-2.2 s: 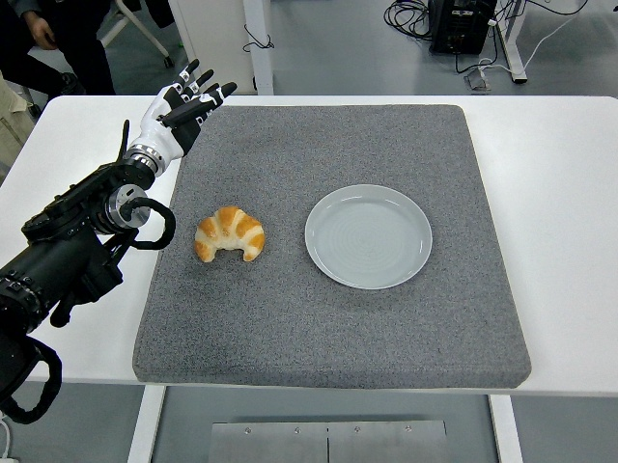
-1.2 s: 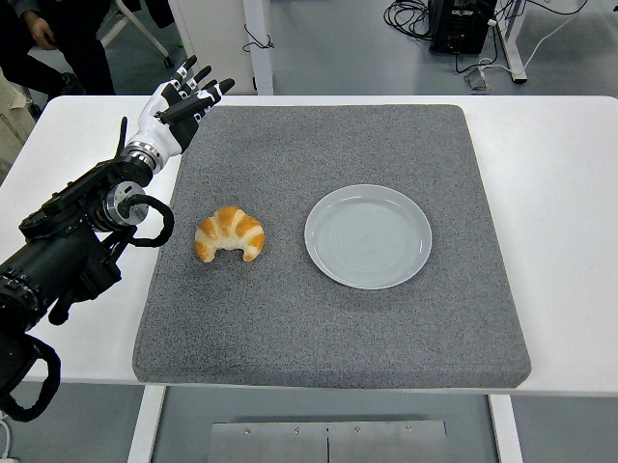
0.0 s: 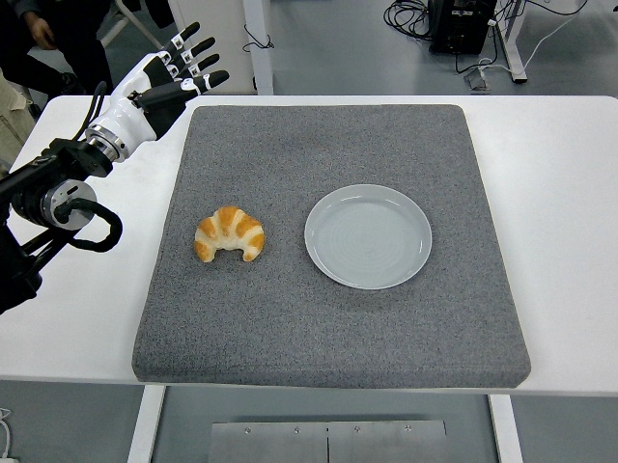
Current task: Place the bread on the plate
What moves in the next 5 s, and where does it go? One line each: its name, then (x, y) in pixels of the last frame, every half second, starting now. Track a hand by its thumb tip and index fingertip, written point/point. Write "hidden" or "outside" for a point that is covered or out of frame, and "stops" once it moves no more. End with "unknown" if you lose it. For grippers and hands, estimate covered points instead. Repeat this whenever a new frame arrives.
white and black robot hand: (228, 75)/(198, 25) (239, 114)/(218, 30) (233, 166)/(224, 63) (226, 224)/(239, 126) (224, 245)/(242, 153) (226, 253)/(246, 166) (235, 257)/(254, 174) (241, 256)/(257, 175) (235, 256)/(253, 173) (238, 251)/(254, 175) (246, 241)/(261, 193)

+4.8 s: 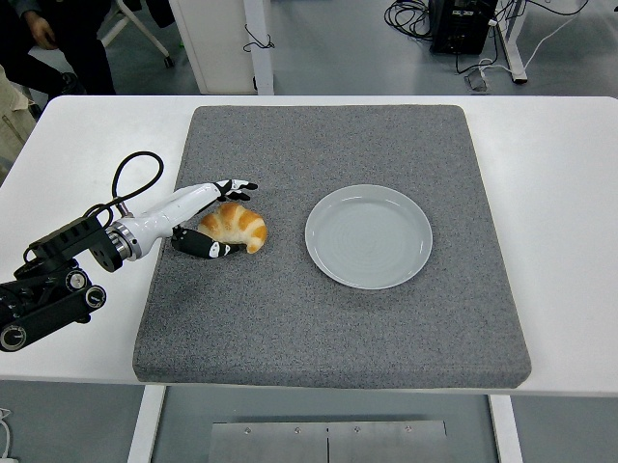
croissant: (233, 227) (241, 217) (217, 158) (217, 96) (267, 79) (337, 103) (383, 141) (407, 188) (391, 217) (378, 228) (374, 231)
white and black robot hand: (244, 247)/(258, 187) (249, 233)/(266, 200) (227, 175)/(243, 141) (228, 116)/(248, 79) (275, 100)/(301, 65) (341, 124)/(373, 94) (386, 160)/(420, 136) (407, 204)/(441, 184) (391, 230)/(423, 212) (379, 239)/(408, 222) (375, 242)/(404, 226)

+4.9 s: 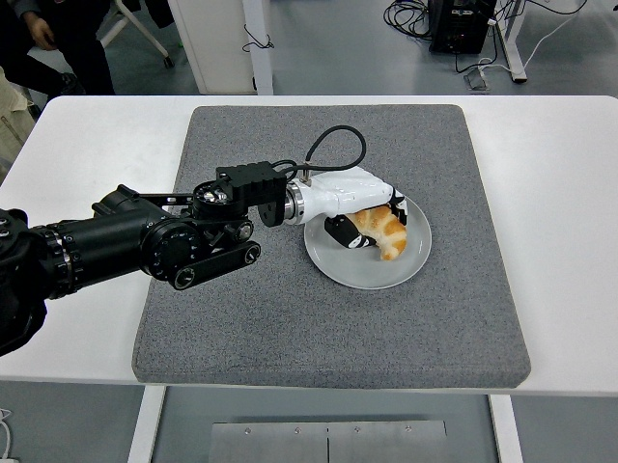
white and black robot hand: (376, 241)/(405, 225) (373, 247)/(402, 228) (374, 244)/(410, 214) (369, 235)/(423, 178) (362, 194)/(415, 110) (341, 109)/(349, 25) (299, 51)/(255, 0) (249, 45)/(198, 3) (227, 60)/(174, 22) (221, 71)/(171, 47) (215, 79)/(165, 56)

